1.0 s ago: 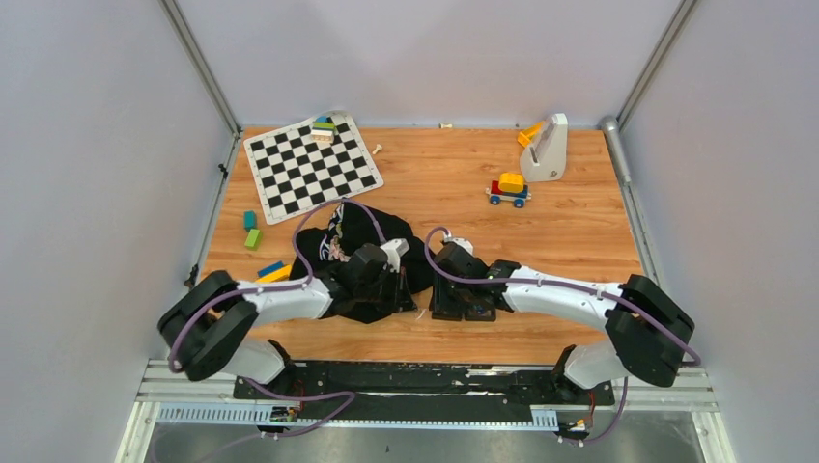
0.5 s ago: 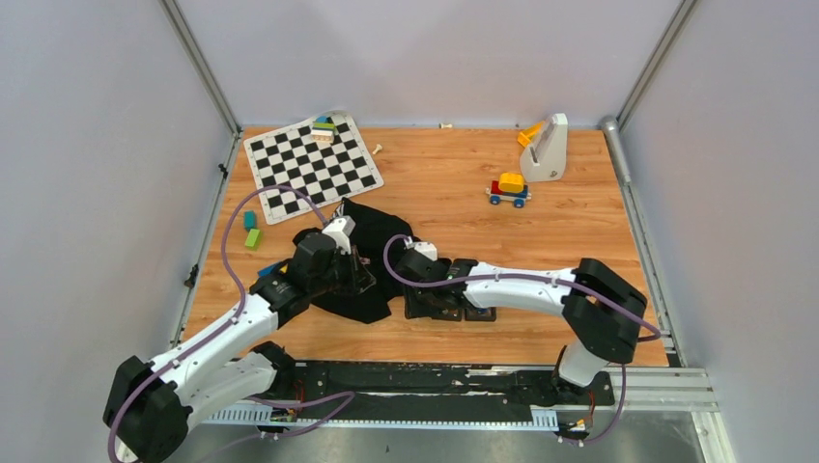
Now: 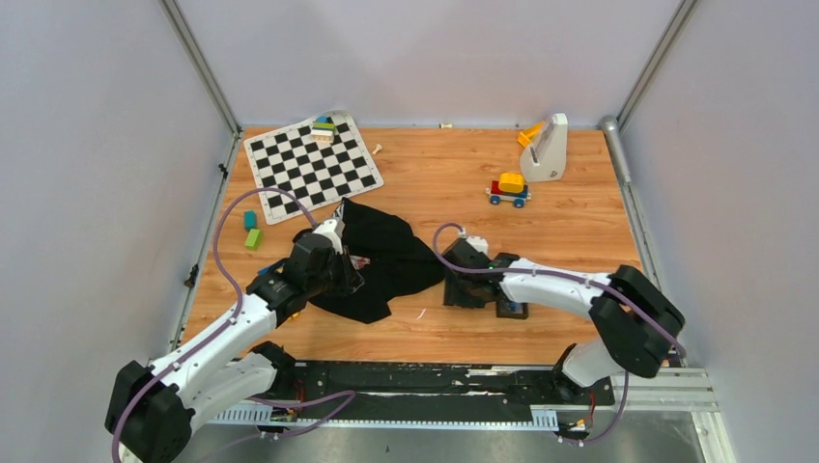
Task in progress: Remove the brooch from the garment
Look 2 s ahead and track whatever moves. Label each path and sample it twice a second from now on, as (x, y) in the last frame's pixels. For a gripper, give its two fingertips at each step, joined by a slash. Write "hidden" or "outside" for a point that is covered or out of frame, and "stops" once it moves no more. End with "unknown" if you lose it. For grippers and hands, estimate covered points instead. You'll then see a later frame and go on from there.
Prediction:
small black square box with brownish inset: (472, 294) (500, 283) stops
small black square box with bluish inset: (512, 304) (532, 301) stops
blue and yellow toy block: (274, 275) (288, 308) stops
robot's left gripper: (360, 280)/(362, 280) (334, 265)/(365, 264) (297, 225)/(335, 227) (266, 234)/(299, 230) (270, 224)/(304, 221)
robot's right gripper: (447, 302)/(462, 304) (463, 259)/(495, 261) (521, 200)/(560, 207) (538, 228)/(574, 234) (546, 229)/(581, 238)

